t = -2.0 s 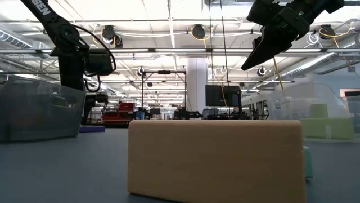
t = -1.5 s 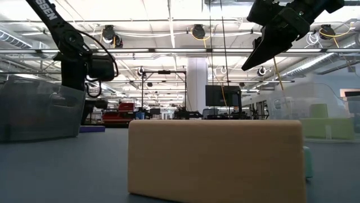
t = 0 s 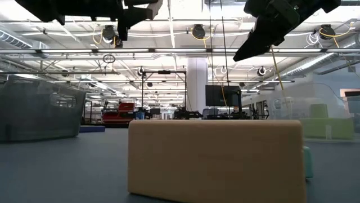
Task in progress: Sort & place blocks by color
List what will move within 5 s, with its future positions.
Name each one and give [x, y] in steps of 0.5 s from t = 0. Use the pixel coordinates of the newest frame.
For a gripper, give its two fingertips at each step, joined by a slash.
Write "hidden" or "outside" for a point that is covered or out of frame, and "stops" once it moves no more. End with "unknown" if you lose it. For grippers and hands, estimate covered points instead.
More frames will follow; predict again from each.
natural wooden block: [154, 6] [75, 24] [10, 68] [19, 120] [47, 132] stops
purple block: [91, 129] [91, 129] [91, 129] [91, 129] [91, 129] [91, 129] [91, 129] [91, 129] [91, 129] [92, 128] [120, 95]
robot's left gripper: [156, 11]/[156, 2] [100, 23]/[101, 5] outside/[6, 63] outside/[10, 45] [80, 43]/outside outside [118, 63]/[127, 51] [80, 110]/[97, 110] [73, 129]/[91, 131] [82, 131]/[87, 132] [121, 105]/[124, 103]
robot's right gripper: [237, 55]/[235, 59] [234, 51]/[232, 56] [234, 51]/[232, 56] [234, 51]/[232, 56] [233, 50]/[232, 55] [230, 46]/[229, 51] [230, 46]/[229, 51] [231, 46]/[229, 51] [231, 46]/[229, 51] [228, 51]/[226, 56] [220, 42]/[223, 48]

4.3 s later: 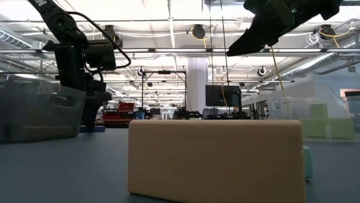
purple block: [91, 129] [94, 126] [159, 50] [164, 35] [168, 21] [171, 13] [185, 12] [217, 1] hidden hidden hidden
robot's left gripper: [77, 131]/[90, 132] [91, 127]/[96, 127] [158, 53]/[159, 49] [167, 16]/[167, 10] [171, 15]/[171, 9] [171, 14]/[171, 8] [170, 24]/[172, 5] [167, 44]/[170, 27] [157, 69]/[162, 60] [151, 78]/[157, 70] [150, 80]/[155, 73]
robot's right gripper: [230, 50]/[228, 54] [222, 38]/[221, 44] [214, 30]/[217, 41] [198, 8]/[198, 21] outside/[175, 10] outside/[167, 5] outside outside outside outside outside

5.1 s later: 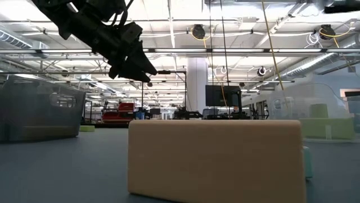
teal block: hidden hidden hidden hidden hidden hidden hidden hidden hidden [183, 26] [176, 19]
robot's left gripper: [150, 80]/[155, 73] [148, 82]/[154, 73] [164, 86]/[171, 78] [175, 111]/[184, 105] [175, 111]/[179, 108] [173, 113]/[174, 113] [175, 115]/[176, 115] [176, 127]/[177, 128] [183, 94]/[185, 92] [181, 9]/[185, 4] [177, 10]/[179, 3]
robot's right gripper: outside outside/[240, 23] [225, 39]/[223, 58] [236, 51]/[234, 68] [242, 56]/[240, 73] [243, 56]/[240, 73] [243, 57]/[240, 73] [243, 57]/[241, 73] [244, 57]/[241, 73] [232, 63]/[230, 75] [220, 60]/[218, 72]

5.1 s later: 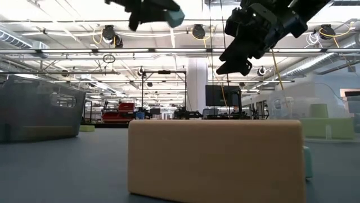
teal block: [175, 17] [55, 1] hidden hidden hidden hidden hidden hidden hidden hidden hidden
teal block: hidden hidden hidden hidden hidden hidden hidden hidden hidden [181, 67] [188, 43]
robot's left gripper: [173, 17]/[176, 10] [59, 1]/outside outside outside outside [37, 44]/[43, 5] [83, 50]/[89, 19] [87, 35]/[92, 2] [91, 36]/[93, 4] [120, 45]/[121, 27] [152, 30]/[156, 26]
robot's right gripper: [220, 59]/[218, 71] [218, 56]/[215, 68] [218, 56]/[214, 67] [213, 49]/[209, 60] [196, 67]/[199, 73] [182, 93]/[190, 97] [183, 112]/[195, 114] [185, 126]/[197, 127] [185, 129]/[190, 130] [172, 83]/[176, 86] [182, 21]/[184, 28]

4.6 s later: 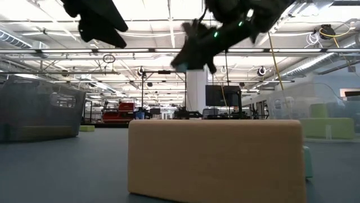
teal block: [181, 67] [189, 38] [197, 8] [196, 8] [191, 6] [189, 6] [181, 8] hidden hidden hidden hidden
robot's left gripper: [125, 46]/[126, 31] [156, 23]/[159, 21] [168, 5]/[175, 4] [177, 3]/[184, 4] [185, 5]/[194, 9] [186, 6]/[191, 8] [177, 10]/[182, 12] outside outside outside outside
robot's right gripper: [172, 67]/[176, 70] [185, 16]/[186, 24] outside/[190, 10] [190, 1]/[190, 11] outside/[181, 7] outside/[180, 9] outside/[191, 15] [204, 8]/[203, 26] [206, 9]/[203, 27] [198, 30]/[197, 46] [197, 47]/[196, 61]

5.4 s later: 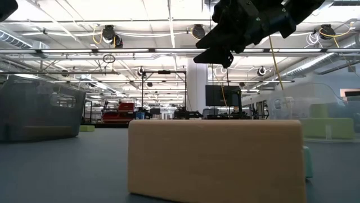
flat wooden plank: hidden hidden hidden hidden hidden hidden [175, 43] [179, 15] [184, 22] [186, 18] [187, 10]
robot's left gripper: outside outside [10, 24]/outside [110, 38]/[115, 4] [123, 38]/[128, 7] [124, 38]/[128, 7] [139, 47]/[146, 26] [165, 27]/[174, 11] [166, 24]/[175, 11] [173, 16]/[177, 10] [176, 4]/[178, 1]
robot's right gripper: [197, 47]/[195, 60] [197, 48]/[195, 61] [193, 97]/[193, 101] [200, 123]/[197, 123] [203, 141]/[200, 138] [201, 136]/[200, 135] [192, 53]/[194, 54] [194, 25]/[196, 24] [199, 31]/[202, 28] [199, 28]/[201, 24] [202, 43]/[208, 36]

